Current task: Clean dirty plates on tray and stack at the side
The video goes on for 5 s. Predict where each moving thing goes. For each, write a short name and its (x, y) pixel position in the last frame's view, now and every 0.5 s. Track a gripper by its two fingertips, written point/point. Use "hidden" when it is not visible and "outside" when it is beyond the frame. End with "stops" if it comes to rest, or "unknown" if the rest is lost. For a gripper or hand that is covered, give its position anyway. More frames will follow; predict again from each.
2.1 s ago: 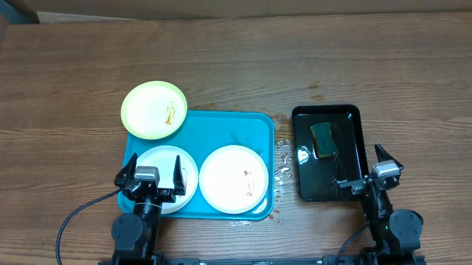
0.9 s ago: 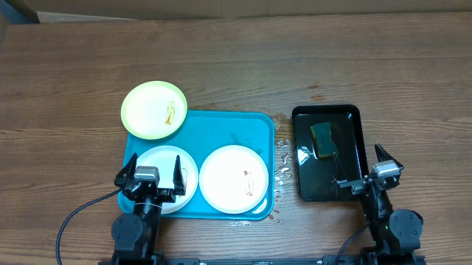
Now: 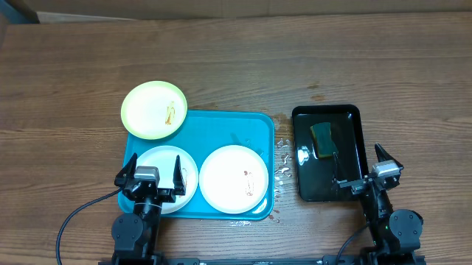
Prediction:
robot's left gripper: (137, 154)/(177, 157) (137, 154)/(177, 157) (138, 153)/(177, 156) (130, 148)/(174, 153) (164, 143)/(202, 138) (197, 184)/(218, 183) (200, 205)/(220, 202) (207, 196)/(219, 193) (209, 176)/(227, 174) (210, 159)/(221, 159) (202, 164)/(210, 164)
robot's right gripper: (334, 155)/(375, 146) (334, 153)/(375, 142) (344, 151)/(386, 140) (342, 124)/(385, 124) (330, 138)/(361, 142) (325, 151)/(354, 155) (319, 150)/(345, 155) stops

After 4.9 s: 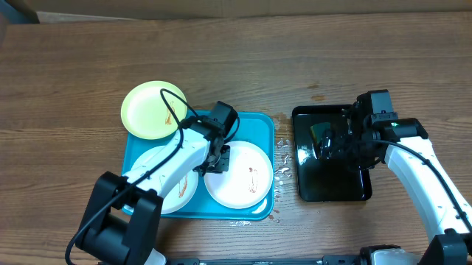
white plate with red smear: (238, 175) (238, 175) (241, 166) (240, 160) stops
green and yellow sponge: (324, 140) (324, 140) (324, 140) (324, 140) (325, 145) (328, 151) (329, 150) (327, 149) (328, 150) (330, 153) (333, 156)
robot's right gripper: (319, 152)/(347, 157) (319, 152)/(348, 158) (321, 154)/(351, 159) (317, 146)/(345, 149) (324, 153)/(335, 154) (320, 158)/(343, 160) (317, 145)/(336, 147) (311, 140)/(335, 142) (316, 143)/(332, 144) (316, 155)/(337, 157) (332, 157)/(332, 157)

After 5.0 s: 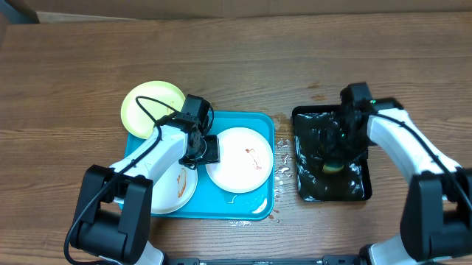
green and yellow sponge: (333, 156) (338, 149) (338, 147) (336, 147) (334, 147) (334, 147) (336, 146) (296, 135) (256, 150) (253, 154) (253, 155)
robot's left gripper: (202, 159)/(218, 157) (205, 157)/(216, 155) (210, 157)/(210, 157) stops
robot's right gripper: (332, 157)/(332, 157) (338, 151)/(339, 151) (338, 148)/(338, 148) (334, 150)/(334, 150) (331, 151)/(332, 151) (328, 146)/(328, 146) (335, 146)/(335, 146) (288, 138)/(288, 138) (256, 145)/(256, 145) (261, 151)/(264, 150) (255, 154)/(267, 150)

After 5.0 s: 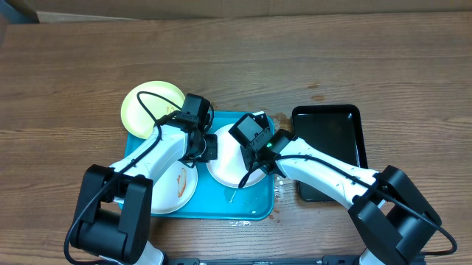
white plate with red smear: (239, 156) (239, 156) (239, 156) (238, 157) (237, 157) (234, 152) (229, 144) (225, 140) (227, 135) (228, 134) (234, 136)
green and yellow sponge: (253, 155) (254, 157) (256, 158) (246, 160) (243, 146) (273, 134) (310, 148) (333, 157) stops
robot's left gripper: (207, 155)/(207, 155) (207, 156)/(207, 156) (207, 156)/(207, 156) (206, 156)/(206, 156) (206, 156)/(206, 156) (206, 156)/(206, 156) (197, 145)/(197, 145) (195, 133)/(195, 133) (208, 128)/(208, 128) (214, 128)/(214, 128) (212, 130)/(212, 130)
robot's right gripper: (255, 154)/(267, 150) (262, 155)/(263, 155) (262, 158)/(262, 158) (249, 163)/(249, 163) (246, 147)/(246, 147) (289, 137)/(289, 137) (333, 149)/(333, 149) (324, 155)/(347, 158) (322, 150)/(347, 153) (333, 152)/(334, 152) (318, 140)/(348, 144)

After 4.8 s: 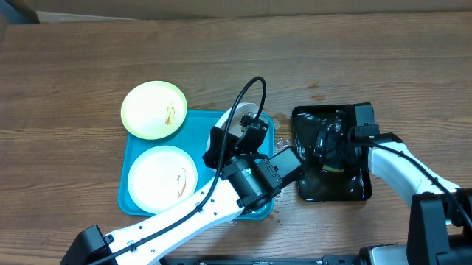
white plate with red smear: (234, 136) (235, 137) (235, 137) (234, 138) (231, 137) (213, 128) (150, 108) (77, 118) (72, 140) (74, 145) (75, 145)
robot's left gripper: (213, 130)/(213, 130) (212, 130)/(212, 130) (213, 132)/(213, 132) (211, 133)/(211, 133) (210, 133)/(210, 133) (198, 129)/(198, 129) (132, 115)/(133, 115) (43, 149)/(43, 149) (54, 170)/(54, 170) (60, 179)/(74, 145) (102, 164)/(120, 145)
robot's right gripper: (317, 145)/(349, 149) (332, 143)/(340, 144) (327, 143)/(346, 145) (320, 155)/(353, 160) (327, 166)/(339, 168) (317, 163)/(346, 168) stops

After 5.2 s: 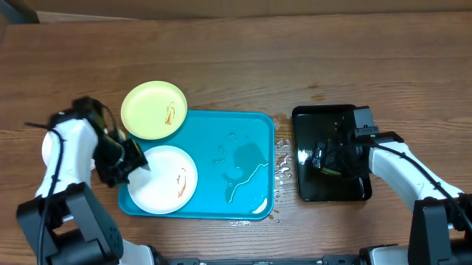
white plate with orange smear: (163, 180) (163, 180) (164, 180) (184, 169) (213, 155) (218, 155) (219, 155) (224, 158) (227, 159) (229, 160) (235, 157)
robot's left gripper: (130, 182)/(148, 170) (121, 183)/(136, 174) (130, 194)/(142, 187) (157, 190)/(167, 185) (191, 184)/(203, 182) (187, 158)/(207, 153) (180, 168)/(197, 163) (193, 166)/(193, 166) (196, 168)/(196, 168) (198, 168)/(198, 168) (206, 163)/(206, 163)
robot's right gripper: (314, 162)/(346, 167) (314, 162)/(346, 167) (314, 162)/(346, 167) (314, 162)/(346, 167) (314, 162)/(346, 167) (314, 162)/(346, 168) (314, 162)/(346, 168) (315, 162)/(346, 167) (319, 164)/(340, 168) (314, 151)/(343, 156) (312, 153)/(343, 159)

